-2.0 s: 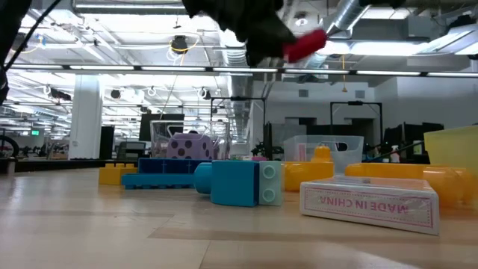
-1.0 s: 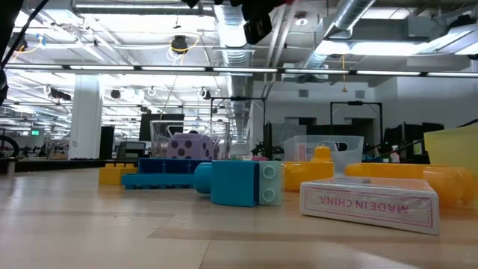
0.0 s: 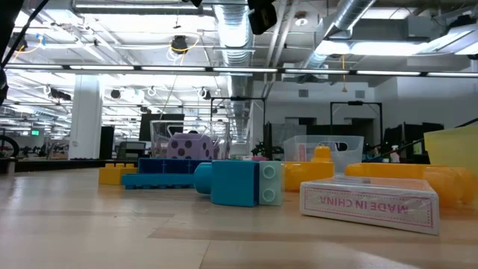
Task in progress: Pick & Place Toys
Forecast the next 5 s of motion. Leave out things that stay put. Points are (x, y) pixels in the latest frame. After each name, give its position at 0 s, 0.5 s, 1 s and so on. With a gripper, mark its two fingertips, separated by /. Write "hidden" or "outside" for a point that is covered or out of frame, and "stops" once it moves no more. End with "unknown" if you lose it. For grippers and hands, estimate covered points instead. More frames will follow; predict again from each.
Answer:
robot's left gripper: outside outside (302, 1)/outside (302, 2)/outside stops
robot's right gripper: outside outside outside (447, 47)/(444, 56) outside outside outside outside outside outside outside

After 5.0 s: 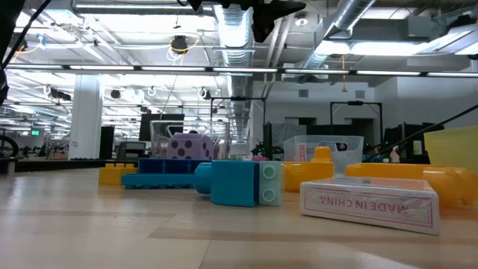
robot's left gripper: (305, 4)/outside (305, 4)/outside (305, 4)/outside (305, 3)/outside outside outside (299, 22)/outside (225, 71)/(228, 47) (214, 77)/(216, 58) (214, 78)/(216, 59) (166, 112)/(167, 98)
robot's right gripper: outside outside outside outside (406, 12)/(417, 34) (387, 25)/(402, 42) (380, 26)/(394, 42) stops

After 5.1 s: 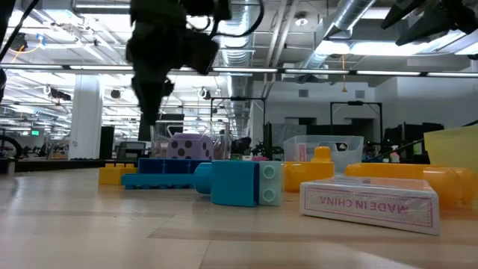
long blue toy block: (188, 169) (188, 169) (188, 169) (188, 169) (188, 169) (189, 168) (188, 168) (200, 169) (217, 170) stops
robot's left gripper: (151, 123)/(153, 111) (121, 139)/(113, 131) (156, 98)/(163, 79) (159, 134)/(178, 114) (151, 153)/(170, 139) (149, 174)/(169, 162) (153, 180)/(170, 171) (178, 166)/(188, 158) (186, 143)/(187, 142) (187, 140)/(196, 131) (169, 165)/(192, 146)

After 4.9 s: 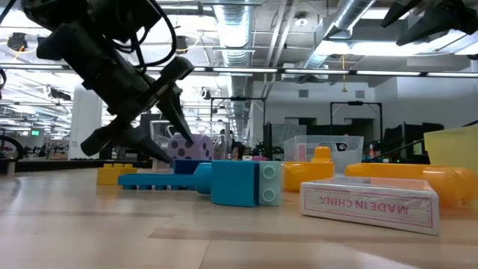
robot's left gripper: (173, 161)/(194, 143) (167, 168)/(191, 150) (190, 143)/(208, 126) (205, 126)/(219, 106) (214, 115)/(227, 91) (227, 89)/(232, 56) (199, 92)/(190, 61) (155, 134)/(146, 128) (181, 126)/(183, 115) (212, 109)/(217, 96) (202, 142)/(208, 134)

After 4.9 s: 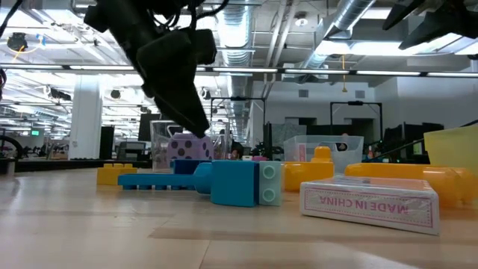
long blue toy block: (217, 170) (217, 170) (217, 170) (217, 170) (217, 170) (217, 170) (228, 158) (240, 103) (256, 51) (266, 23) (269, 14)
robot's left gripper: (204, 136)/(209, 128) (193, 149)/(201, 146) (180, 162)/(190, 159) (180, 162)/(189, 159) (180, 175)/(189, 174) (181, 179)/(189, 179) (187, 175)/(198, 173) (206, 125)/(218, 110) (233, 71)/(244, 42) (243, 51)/(251, 33) (246, 41)/(254, 24)
robot's right gripper: (383, 30)/(397, 49) (383, 30)/(397, 49) (383, 30)/(397, 49) (383, 31)/(397, 49) (383, 30)/(397, 49) (383, 30)/(397, 49) (384, 30)/(397, 49) (383, 30)/(397, 49) (376, 20)/(391, 42) outside/(354, 10) outside/(321, 16)

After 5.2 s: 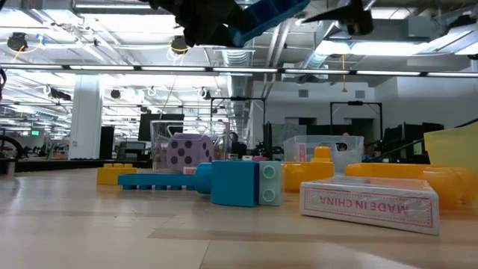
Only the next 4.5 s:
long blue toy block: (270, 15) (262, 31) (262, 29) (263, 27) (263, 26) (264, 26) (265, 28) (283, 36) (370, 50) (467, 54)
robot's left gripper: (245, 44)/(253, 27) (233, 60)/(242, 46) (232, 62)/(241, 49) (232, 59)/(241, 45) (231, 57)/(238, 42) (232, 55)/(240, 42) (232, 55)/(240, 42) (204, 84)/(210, 77) (203, 86)/(210, 78) (212, 82)/(223, 72)
robot's right gripper: outside/(304, 22) outside/(285, 37) (275, 7)/(288, 40) (278, 16)/(284, 32) outside/(283, 36) (272, 4)/(285, 40) (275, 13)/(282, 31) (282, 23)/(289, 39) (373, 21)/(382, 37) outside

